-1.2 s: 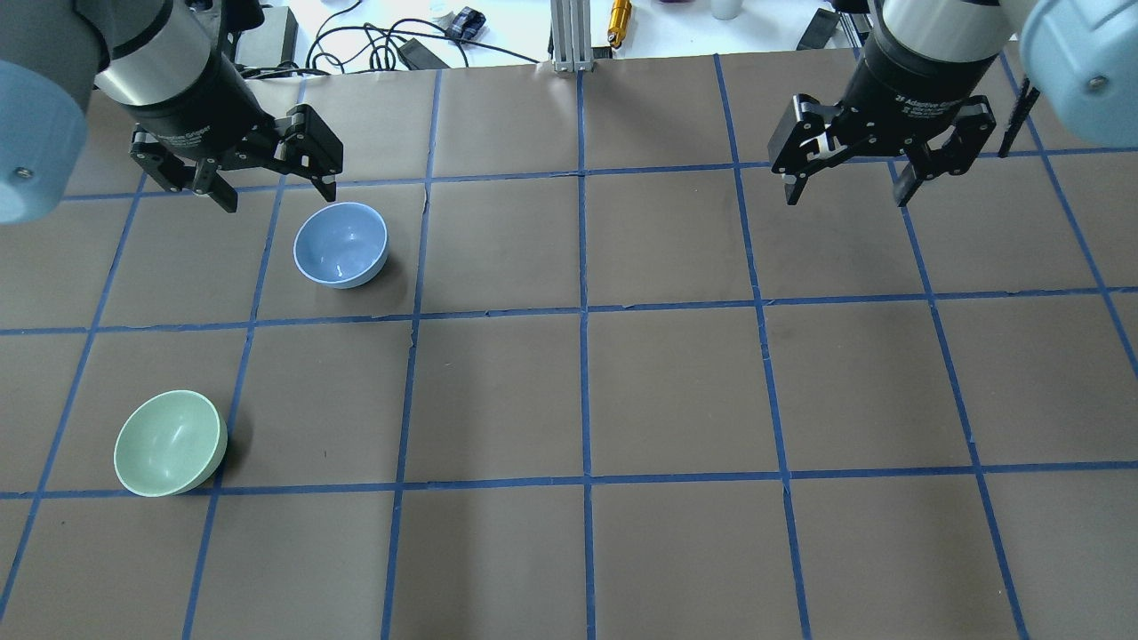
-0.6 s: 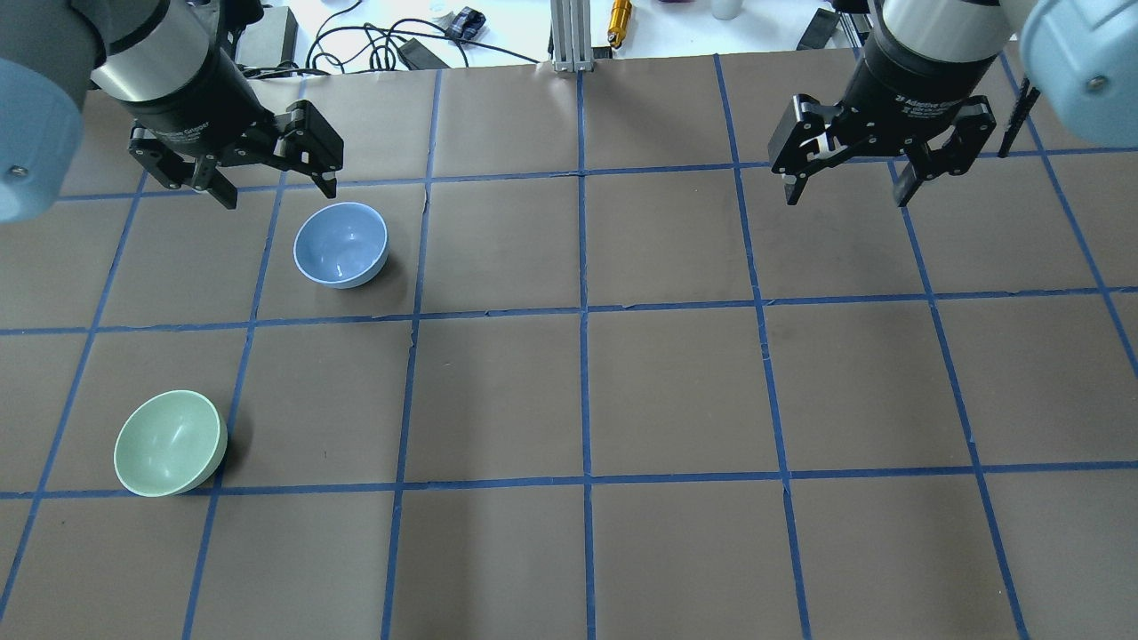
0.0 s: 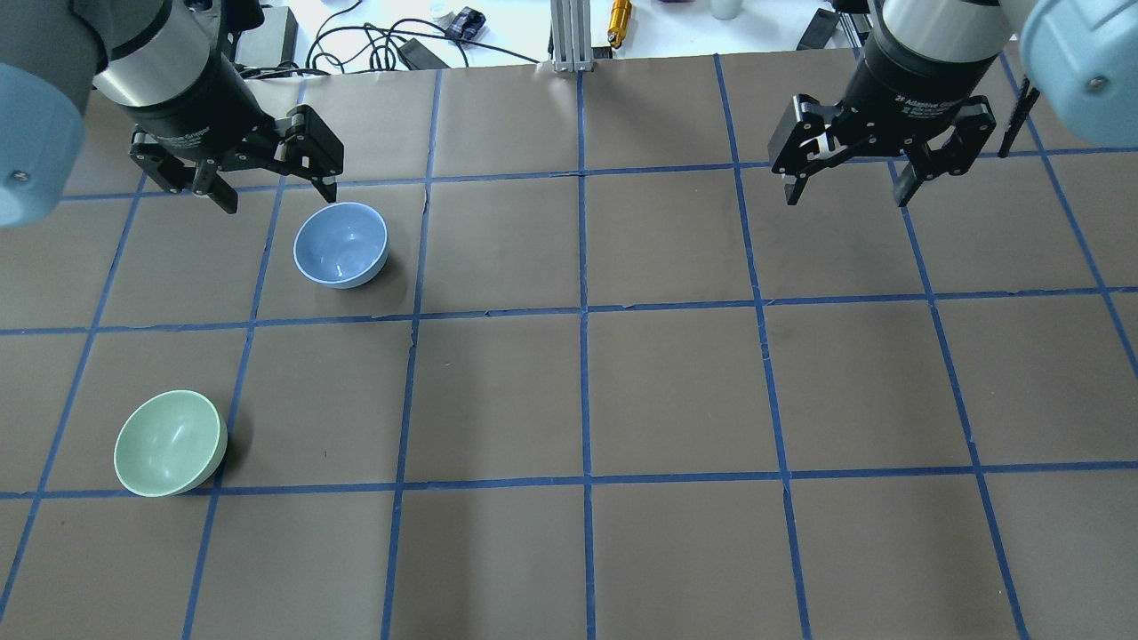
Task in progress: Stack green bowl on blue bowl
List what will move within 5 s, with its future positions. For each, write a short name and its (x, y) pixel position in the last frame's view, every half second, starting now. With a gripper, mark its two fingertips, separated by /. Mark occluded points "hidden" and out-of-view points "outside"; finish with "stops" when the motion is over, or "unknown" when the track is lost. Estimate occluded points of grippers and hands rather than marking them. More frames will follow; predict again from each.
green bowl: (171, 443) (171, 443) (171, 443) (171, 443) (171, 443) (171, 443) (172, 442) (170, 405) (173, 332) (221, 282) (269, 233)
robot's left gripper: (241, 205)/(331, 195) (236, 206)/(327, 199) (141, 238)/(226, 237) (68, 340)/(139, 334) (72, 429)/(135, 421) (100, 445)/(153, 437) (119, 448)/(150, 445) (131, 432)/(133, 432) (115, 312)/(118, 312) (169, 222)/(172, 221) (233, 203)/(236, 202)

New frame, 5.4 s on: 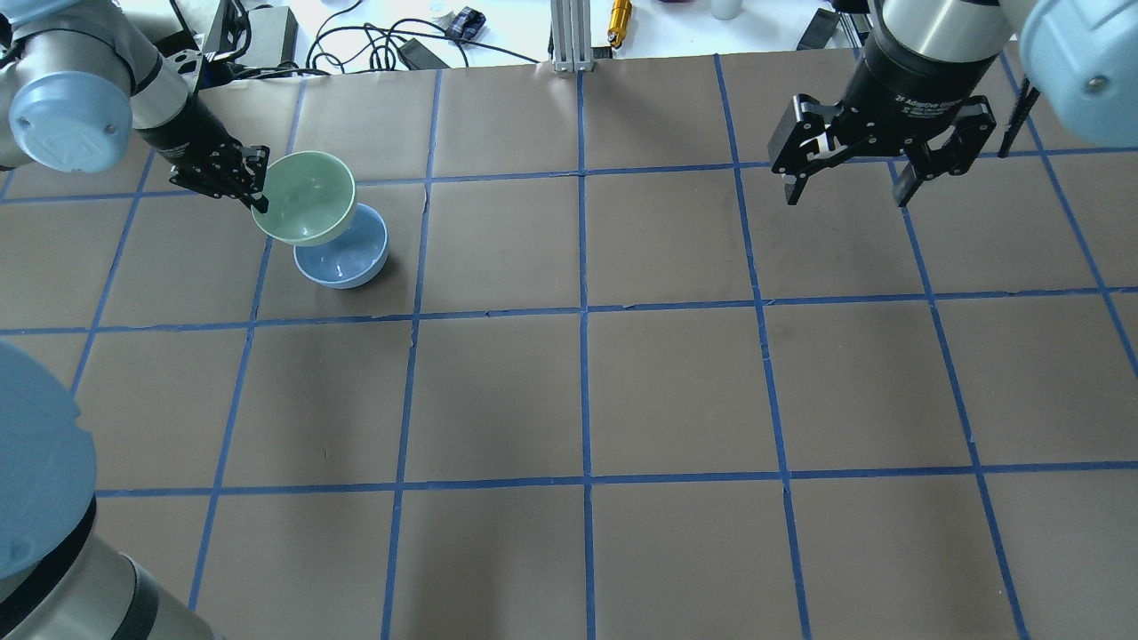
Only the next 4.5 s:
green bowl: (304, 197) (329, 217) (331, 228) (334, 237) stops
robot's left gripper: (267, 209)/(269, 209) (286, 228)/(289, 228) (285, 238)/(294, 236) (272, 227)/(304, 223) (298, 189)/(355, 187) (287, 184)/(371, 182) (253, 194)/(345, 191) (231, 199)/(327, 200) stops

